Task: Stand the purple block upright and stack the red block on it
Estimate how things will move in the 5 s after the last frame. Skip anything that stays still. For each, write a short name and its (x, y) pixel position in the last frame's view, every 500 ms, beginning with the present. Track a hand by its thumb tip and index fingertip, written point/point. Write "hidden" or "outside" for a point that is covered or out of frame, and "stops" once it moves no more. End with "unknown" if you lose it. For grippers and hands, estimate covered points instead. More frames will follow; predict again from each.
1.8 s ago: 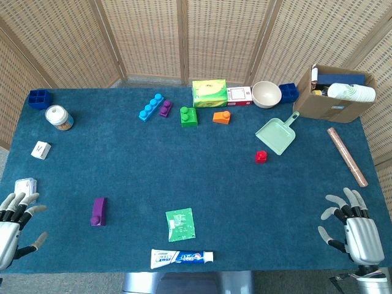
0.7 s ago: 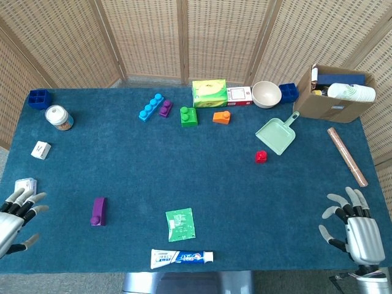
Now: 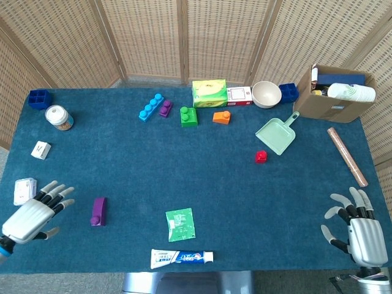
long purple block: (99, 211) (99, 211) (101, 212) (103, 212) (102, 210) (117, 200) (153, 195) (187, 195) (206, 194) (209, 195) (209, 195)
left hand: (58, 229)/(73, 201) (80, 223)/(98, 199) (92, 223)/(107, 203) (101, 223)/(113, 207) (100, 222)/(111, 208) (114, 212)/(126, 198) (148, 206)/(163, 194) (180, 204)/(197, 195) (199, 202)/(219, 194) (203, 195)/(231, 186) (172, 187)/(202, 170)
right hand: (322, 226)/(325, 217) (328, 225)/(332, 216) (335, 226)/(339, 217) (341, 228)/(345, 217) (341, 228)/(346, 217) (334, 228)/(339, 218) (330, 229)/(334, 219) (333, 229)/(337, 219) (338, 229)/(343, 218) (343, 229)/(348, 219) (337, 227)/(340, 215)

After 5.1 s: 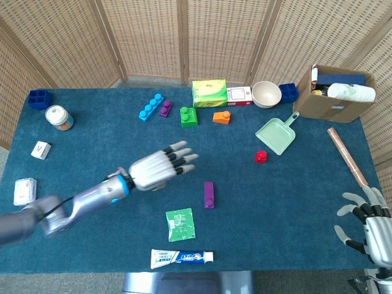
left hand: (164, 186)/(194, 167) (87, 205)/(107, 176) (66, 218)/(83, 188) (62, 225)/(78, 195) (68, 227)/(84, 196) (72, 227)/(88, 198) (72, 228)/(87, 199) (70, 229)/(85, 201) (68, 230)/(84, 202) stops
right hand: (336, 227)/(338, 214) (309, 213)/(305, 190) (274, 199)/(273, 168) (254, 180)/(256, 153) (250, 169)/(252, 144) (253, 166)/(255, 142) (256, 165)/(257, 144) (258, 165)/(258, 147) (260, 165)/(258, 149) (260, 165)/(258, 151) (259, 166)/(256, 153)

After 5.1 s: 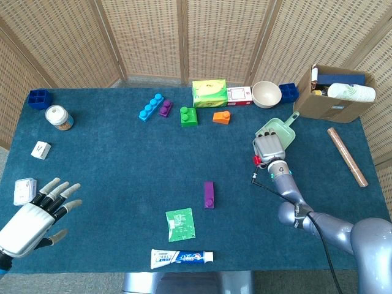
small red block: (258, 160) (250, 165) (238, 177) (226, 190) (217, 201) (210, 205) stops
left hand: (67, 230)/(81, 202) (67, 229)/(81, 200) (61, 230)/(72, 200) (50, 235)/(59, 204) (46, 238)/(54, 206) (45, 239)/(53, 207) (46, 240)/(52, 208) (45, 240)/(51, 208) (43, 240)/(50, 208) (41, 240)/(47, 208) (40, 241)/(45, 209)
right hand: (258, 167)/(256, 154) (253, 173)/(248, 159) (242, 184)/(235, 171) (231, 198)/(222, 185) (223, 208)/(212, 196) (217, 211)/(205, 200) (218, 208)/(205, 198) (219, 208)/(206, 198) (218, 208)/(205, 198) stops

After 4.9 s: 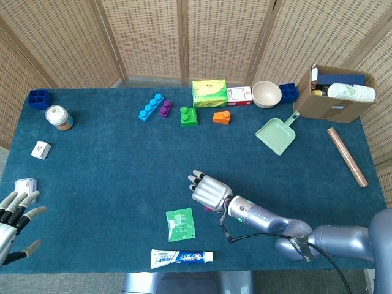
left hand: (40, 241)/(45, 209) (39, 241)/(45, 209) (39, 241)/(44, 209) (39, 241)/(44, 208) (40, 241)/(46, 209) (41, 242)/(47, 209) (40, 240)/(44, 207) (42, 238)/(44, 205) (45, 235)/(44, 205) (47, 233)/(46, 203) (54, 232)/(56, 202)
right hand: (217, 211)/(204, 200) (217, 213)/(204, 202) (217, 212)/(203, 200) (215, 214)/(199, 196) (213, 211)/(198, 186) (220, 199)/(211, 168) (278, 179)/(274, 154) (323, 192)/(325, 170) (339, 209)/(343, 188) stops

